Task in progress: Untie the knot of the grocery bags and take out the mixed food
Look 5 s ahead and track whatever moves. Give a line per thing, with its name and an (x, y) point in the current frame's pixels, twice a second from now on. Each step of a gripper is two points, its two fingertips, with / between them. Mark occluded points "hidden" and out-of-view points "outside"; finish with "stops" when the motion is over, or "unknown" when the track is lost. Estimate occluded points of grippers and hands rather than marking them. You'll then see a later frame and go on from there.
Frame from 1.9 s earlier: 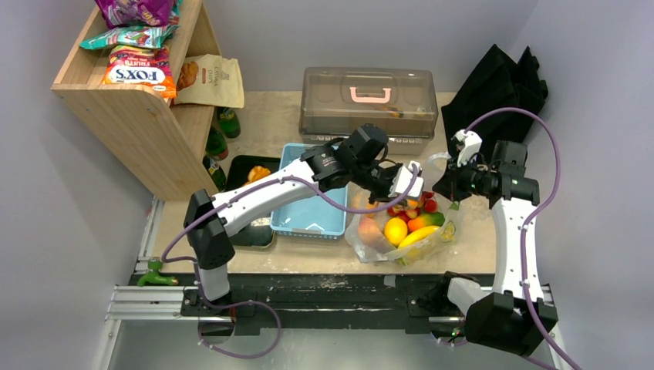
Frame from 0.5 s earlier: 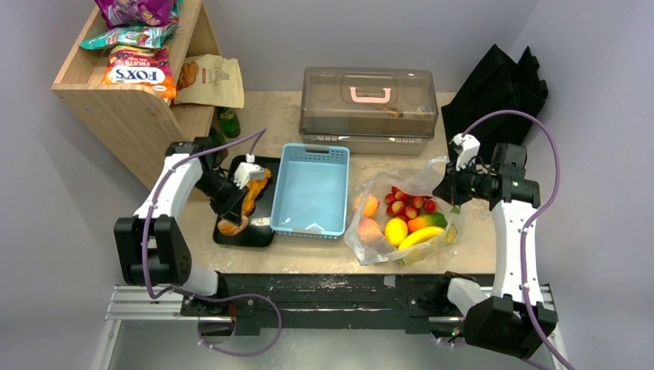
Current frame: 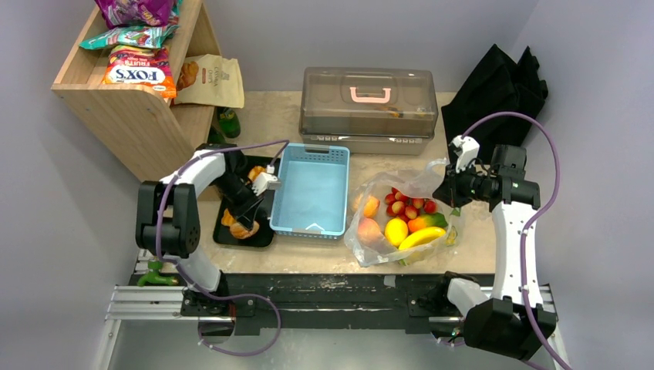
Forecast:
round bread bun: (244, 228) (247, 232) (251, 230) (255, 225) hidden hidden (260, 215) (257, 214) (257, 214) hidden hidden
robot's left gripper: (252, 231)/(252, 231) (253, 230)/(256, 237) (246, 209)/(251, 220) (239, 203)/(247, 218) (253, 235)/(255, 242) (257, 214)/(260, 227) (258, 207)/(262, 219) (253, 191)/(259, 209) (361, 172)/(360, 194) (393, 210)/(388, 229) (389, 198)/(382, 217)

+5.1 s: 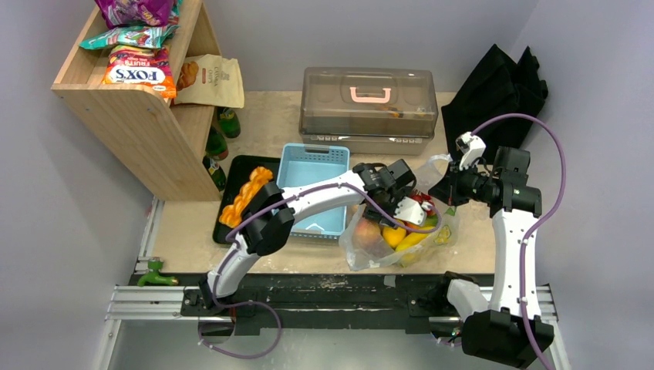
orange with green leaf: hidden hidden hidden hidden (344, 164) (305, 177) hidden hidden (298, 167) stops
robot's left gripper: (384, 197)/(376, 217) (371, 202)/(363, 221) (377, 205)/(369, 221) (408, 203)/(401, 223) (333, 140)/(340, 157) (314, 169)/(321, 182) (313, 148)/(325, 172) (383, 192)/(377, 217) (388, 211)/(386, 223) (400, 196)/(401, 217) (377, 217)/(377, 220)

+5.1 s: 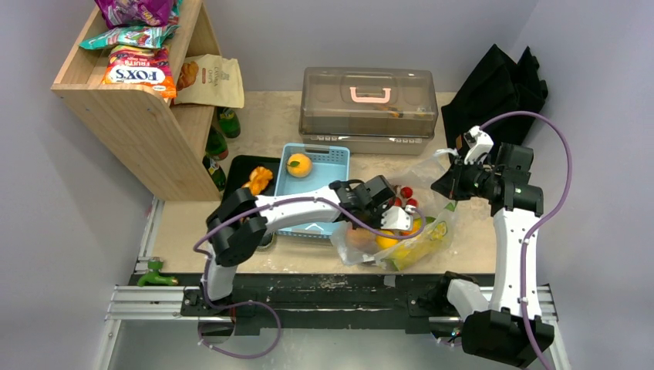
bunch of red lychees: (400, 204) (400, 205) hidden hidden (398, 187) (344, 173) (309, 194) stops
robot's left gripper: (367, 220)/(367, 222) (385, 196)/(384, 217) (391, 197)/(392, 219) (380, 210)/(379, 221) (404, 192)/(404, 206) (320, 172)/(324, 182) (323, 161)/(333, 190) (395, 211)/(390, 235) (397, 224)/(394, 252) (381, 223)/(380, 243) (392, 185)/(395, 212)

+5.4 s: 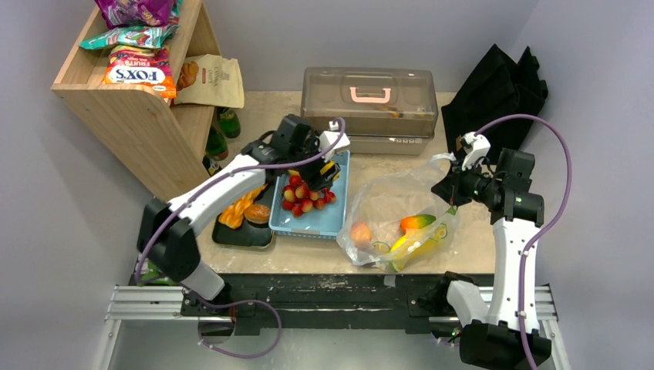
yellow lemon: (327, 171) (334, 179) (334, 182) (334, 182) (334, 182) hidden (335, 181) (335, 181) (334, 181) hidden hidden
yellow bananas: (413, 245) (413, 245) (413, 245) (411, 243) (406, 235) (383, 183) (321, 176) (307, 209) (313, 219) stops
orange-green mango: (417, 225) (417, 225) (417, 225) (416, 226) (417, 225) (416, 226) (416, 226) (416, 226) (416, 226) (412, 229) (406, 232)
robot's left gripper: (321, 165)/(331, 184) (333, 150)/(345, 176) (408, 212)/(408, 223) (402, 228)/(407, 250) (397, 237)/(400, 243) (379, 177)/(382, 185) (286, 188)/(290, 193) (316, 153)/(323, 183) (386, 218)/(382, 231) (365, 217)/(356, 244) (363, 223)/(357, 245)

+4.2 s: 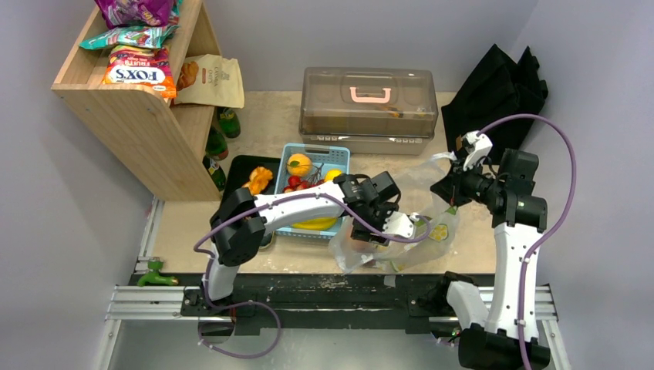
clear plastic grocery bag: (395, 219) (398, 218) (401, 217) (403, 212) (407, 207) (408, 204) (401, 197) (391, 190) (385, 195) stops
pink peach: (361, 237) hidden hidden hidden (401, 169) (403, 169) (382, 147) hidden hidden (323, 201) (325, 202)
orange-green mango: (416, 227) (410, 230) (403, 234) (399, 240) (397, 233) (398, 237) (391, 232) (391, 225) (395, 227) (404, 226) (412, 208)
dark purple round fruit: (369, 259) (371, 257) (374, 256) (381, 244) (381, 232) (381, 232) hidden hidden hidden (390, 202) (389, 201)
robot's left gripper: (373, 222)/(368, 240) (360, 221)/(352, 246) (381, 212)/(375, 237) (401, 183)/(403, 212) (392, 160)/(407, 183) (395, 168)/(411, 183) (390, 135)/(406, 161) (337, 144)/(361, 150) (307, 168)/(333, 166) (288, 150)/(318, 151) (383, 151)/(384, 160)
robot's right gripper: (431, 187)/(431, 187) (431, 189)/(431, 189) (432, 188)/(432, 188) (431, 188)/(431, 188) (432, 187)/(432, 187) (436, 189)/(436, 189) (437, 190)/(437, 190) (434, 188)/(434, 188) (422, 182)/(422, 182) (422, 180)/(422, 180) (427, 168)/(427, 168)

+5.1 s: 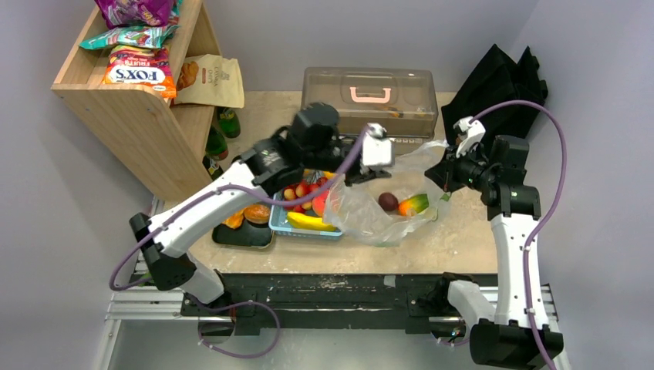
clear plastic grocery bag: (386, 198) (388, 207) (386, 217) (388, 219) (388, 218) (390, 218) (386, 220) (380, 232) (383, 234) (384, 231) (385, 227)
orange-green mango: (413, 205) (408, 215) (409, 216) (412, 216) (412, 216) (411, 219) (410, 217) (388, 227) (380, 232) stops
dark purple round fruit: (388, 201) (379, 212) hidden hidden hidden hidden (338, 137) hidden hidden hidden (335, 180)
robot's left gripper: (391, 169)/(391, 174) (354, 244)/(354, 245) (384, 205)/(382, 220) (388, 206)/(383, 229) (381, 213)/(376, 232) (389, 201)/(387, 216) (337, 130)/(345, 145) (315, 168)/(323, 178) (309, 164)/(324, 186) (356, 189)/(356, 215) (390, 230)/(390, 254)
robot's right gripper: (426, 172)/(426, 172) (425, 183)/(425, 183) (426, 194)/(426, 194) (427, 197)/(427, 197) (427, 197)/(427, 197) (428, 198)/(428, 198) (431, 194)/(431, 194) (422, 199)/(422, 199) (420, 200)/(420, 200) (422, 197)/(422, 197) (427, 198)/(427, 198)

